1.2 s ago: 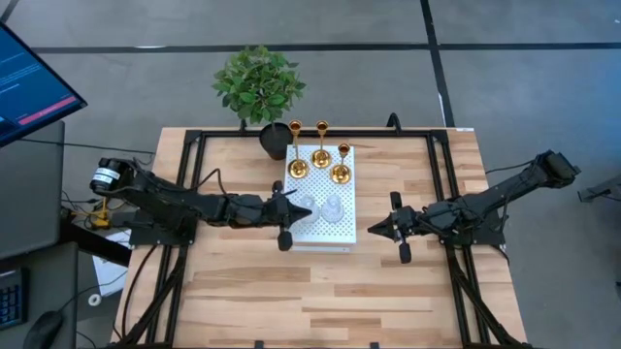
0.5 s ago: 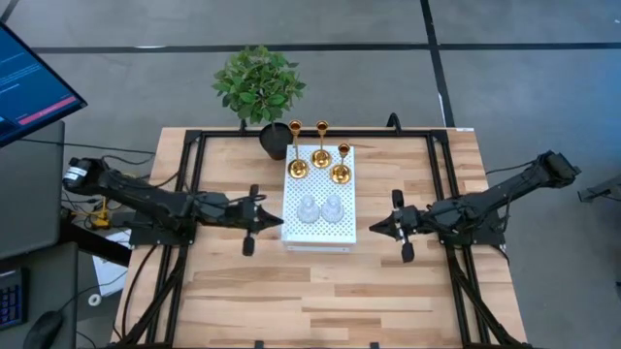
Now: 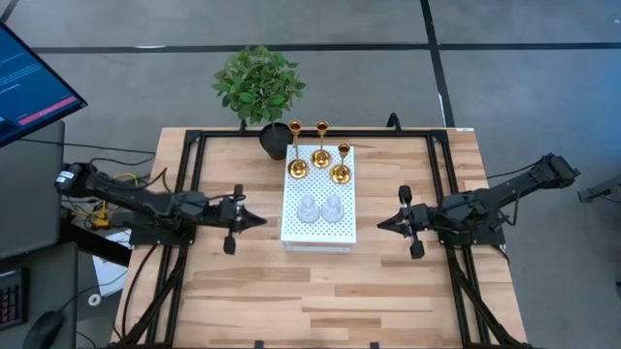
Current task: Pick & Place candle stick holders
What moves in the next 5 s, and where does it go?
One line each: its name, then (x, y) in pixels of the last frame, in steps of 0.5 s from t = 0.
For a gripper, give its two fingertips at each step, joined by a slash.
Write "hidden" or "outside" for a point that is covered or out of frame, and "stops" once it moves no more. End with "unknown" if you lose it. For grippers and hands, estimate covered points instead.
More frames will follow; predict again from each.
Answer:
left gripper: (268, 222)/(268, 220) (258, 215)/(258, 213) (255, 218)/(255, 216) stops
right gripper: (376, 225)/(376, 227) (378, 224)/(378, 226) (384, 222)/(384, 223) (389, 220)/(389, 222) (395, 219)/(395, 221) (398, 221)/(398, 223) (394, 225)/(394, 227) stops

